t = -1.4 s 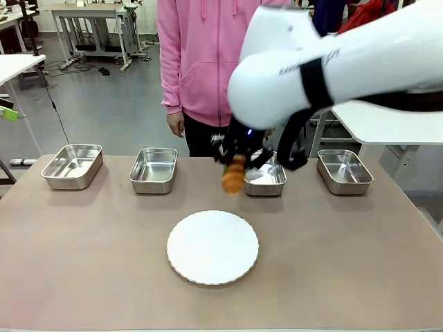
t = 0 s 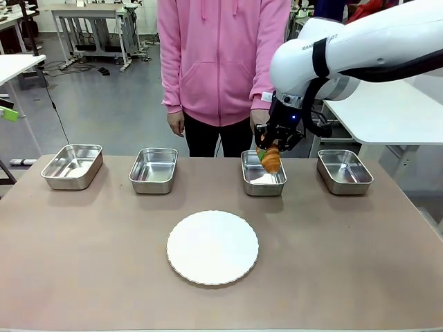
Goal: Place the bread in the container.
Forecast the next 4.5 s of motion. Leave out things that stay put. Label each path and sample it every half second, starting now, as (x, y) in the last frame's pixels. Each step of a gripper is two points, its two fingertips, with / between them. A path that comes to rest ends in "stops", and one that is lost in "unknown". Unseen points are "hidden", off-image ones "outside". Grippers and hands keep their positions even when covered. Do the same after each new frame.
croissant: (271, 158) (269, 163) (268, 165) (266, 167) (263, 171) (260, 172) stops
robot's right gripper: (273, 161)/(261, 159) (271, 166)/(260, 165) (276, 165)/(255, 163) (276, 162)/(252, 160) (276, 162)/(251, 161) (276, 162)/(251, 161) (275, 158)/(250, 157) (289, 144)/(260, 148) (319, 169)/(288, 176) (323, 173)/(291, 180)

